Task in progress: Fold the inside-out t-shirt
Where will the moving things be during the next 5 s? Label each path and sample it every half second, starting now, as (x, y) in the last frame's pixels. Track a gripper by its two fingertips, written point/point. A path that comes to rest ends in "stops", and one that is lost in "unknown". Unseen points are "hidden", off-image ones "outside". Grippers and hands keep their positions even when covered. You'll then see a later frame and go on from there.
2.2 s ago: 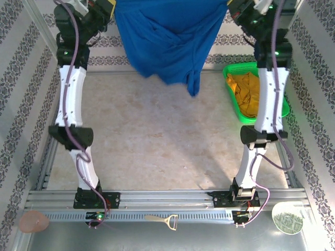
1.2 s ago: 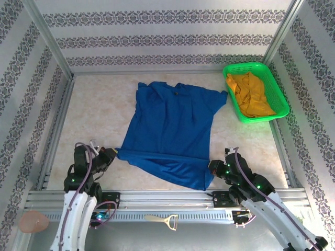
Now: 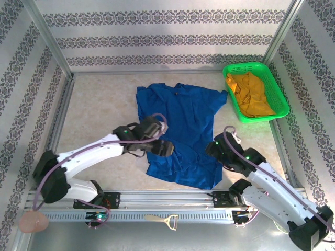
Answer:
blue t-shirt: (181, 133) (181, 133) (180, 128) (178, 120) (177, 119) (176, 120) (177, 119) (177, 118) (179, 120) stops
robot's left gripper: (157, 145)/(170, 150) (184, 158)/(193, 170) (183, 160)/(190, 171) (185, 148)/(185, 148) (177, 149)/(177, 149) (183, 160)/(190, 171) (184, 160)/(190, 172) (192, 148)/(192, 148) (183, 130)/(183, 130) stops
robot's right gripper: (210, 149)/(222, 156) (222, 147)/(230, 158) (220, 147)/(228, 158) (217, 148)/(223, 157) (205, 155)/(212, 162) (211, 153)/(219, 162) (215, 156)/(223, 166) (211, 154)/(218, 163) (194, 153)/(202, 158) (181, 146)/(189, 149) (193, 150)/(194, 150)

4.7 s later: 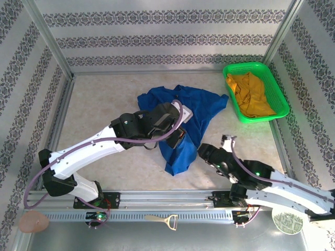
robot's left gripper: (183, 132)/(183, 132) (182, 130)/(182, 130) (179, 128)/(179, 128) (176, 131)/(177, 131) (175, 133)/(175, 133) (173, 132)/(173, 132) (174, 132)/(174, 132) (174, 132)/(174, 132) (162, 139)/(168, 142) (151, 157)/(163, 160) (159, 158)/(171, 161)
robot's right gripper: (200, 146)/(207, 150) (171, 153)/(171, 153) (181, 136)/(181, 136) (190, 136)/(191, 136) (187, 133)/(187, 133) (184, 132)/(187, 133) (173, 142)/(174, 142) (179, 134)/(179, 134) (181, 136)/(181, 137) (186, 152)/(197, 155) (181, 161)/(192, 164)

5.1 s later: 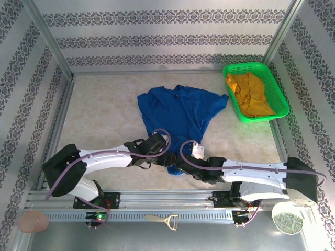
blue t-shirt: (177, 120) (178, 118) (183, 114) (180, 124) (177, 130) (177, 130) (177, 130) (180, 126) (171, 131) (174, 116) (180, 113)
robot's left gripper: (161, 157)/(173, 160) (166, 152)/(166, 152) (142, 109)/(142, 109) (138, 133)/(144, 134) (131, 160)/(142, 161) (162, 166)/(173, 176) (171, 164)/(178, 172) (156, 146)/(156, 146) (121, 136)/(121, 136) (130, 108)/(130, 108) (120, 72)/(120, 72)
robot's right gripper: (180, 162)/(190, 164) (189, 158)/(190, 158) (210, 129)/(210, 129) (214, 149)/(214, 149) (213, 161)/(214, 161) (211, 160)/(212, 161) (212, 161)/(212, 161) (213, 164)/(213, 164) (213, 138)/(213, 138) (232, 95)/(232, 95) (266, 60)/(266, 61)

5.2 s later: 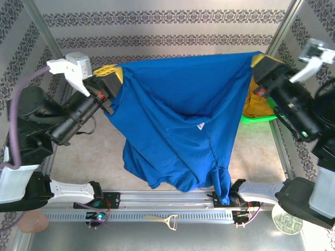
blue t-shirt: (182, 116) (174, 88) (171, 73) (170, 98) (171, 119) (171, 127) (171, 127) (171, 128) (172, 128) (172, 127) (174, 122)
robot's left gripper: (122, 67)/(123, 68) (131, 38)/(131, 38) (122, 37)/(123, 37) (120, 143)/(120, 143) (114, 139)/(124, 137) (161, 158)/(171, 167) (174, 158)/(182, 169) (176, 150)/(177, 150) (178, 141)/(178, 141) (179, 137)/(179, 137) (181, 131)/(181, 131)
robot's right gripper: (254, 54)/(255, 54) (216, 16)/(216, 17) (217, 15)/(218, 16) (198, 153)/(198, 153) (202, 148)/(203, 148) (203, 144)/(203, 144) (205, 146)/(205, 146) (203, 148)/(210, 151) (189, 161)/(191, 162) (175, 153)/(176, 153) (167, 136)/(168, 136)

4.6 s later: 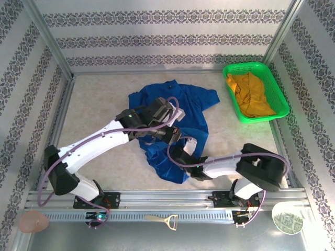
blue t-shirt: (172, 127) (175, 121) (177, 116) (182, 115) (189, 116) (192, 116) (191, 114) (187, 113) (180, 111) (177, 108) (175, 104)
robot's left gripper: (179, 136)/(179, 136) (183, 130)/(183, 130) (188, 131)/(189, 131) (210, 141)/(210, 141) (237, 137)/(237, 137) (238, 143)/(239, 143) (230, 140)/(231, 140) (226, 134)/(226, 134) (160, 83)/(160, 82) (141, 89)/(141, 89) (142, 98)/(147, 94)
robot's right gripper: (176, 149)/(176, 149) (164, 134)/(164, 134) (171, 124)/(171, 124) (167, 110)/(172, 118) (170, 101)/(176, 111) (174, 102)/(182, 114) (181, 114)/(188, 121) (184, 117)/(184, 117) (176, 115)/(177, 116) (175, 108)/(175, 108) (174, 70)/(174, 70)

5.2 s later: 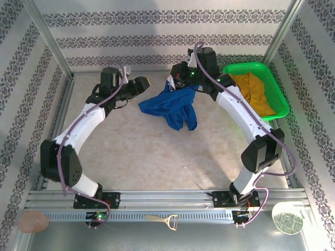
blue t-shirt: (174, 102) (178, 102) (178, 88) (176, 94) (176, 98) (173, 90) (168, 81) (169, 88) (168, 87) (166, 91) (168, 104)
robot's left gripper: (142, 89)/(150, 84) (176, 102)/(186, 102) (151, 115)/(162, 116) (164, 87)/(177, 88) (172, 85)/(174, 85) (175, 40)/(175, 39) (175, 25)/(175, 25) (177, 33)/(177, 33) (171, 35)/(171, 34) (162, 39)/(167, 32) (146, 84)/(155, 76)
robot's right gripper: (171, 71)/(172, 71) (177, 71)/(177, 71) (184, 50)/(184, 51) (182, 58)/(182, 59) (182, 60)/(182, 60) (183, 89)/(191, 99) (200, 87)/(207, 95) (170, 75)/(181, 80) (178, 72)/(179, 72) (187, 55)/(187, 55) (186, 64)/(186, 65)

